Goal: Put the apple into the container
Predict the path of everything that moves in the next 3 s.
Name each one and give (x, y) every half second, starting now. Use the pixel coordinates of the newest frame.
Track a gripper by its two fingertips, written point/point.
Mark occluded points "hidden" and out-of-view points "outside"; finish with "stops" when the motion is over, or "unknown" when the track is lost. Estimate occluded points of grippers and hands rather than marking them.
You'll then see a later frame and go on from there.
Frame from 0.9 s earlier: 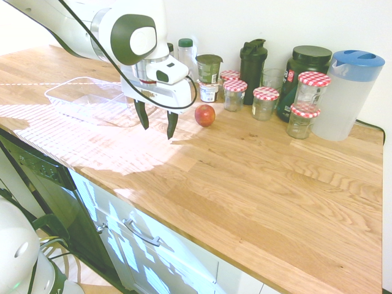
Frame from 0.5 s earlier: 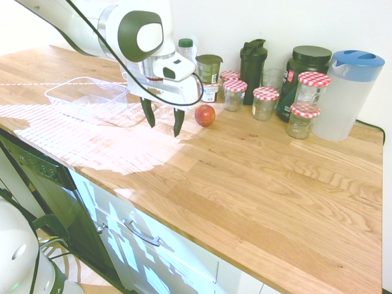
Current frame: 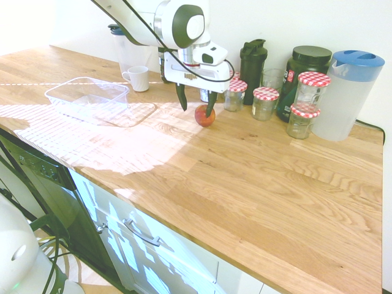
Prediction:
red apple: (205, 116) (202, 113) (200, 110) (194, 106) (135, 92) (80, 79) (90, 96)
gripper: (207, 115)/(186, 109) (214, 120)/(194, 115) (213, 123)/(193, 117) (207, 112)/(190, 107) (136, 61)/(117, 57) (92, 84)/(73, 81) (101, 104)/(84, 101)

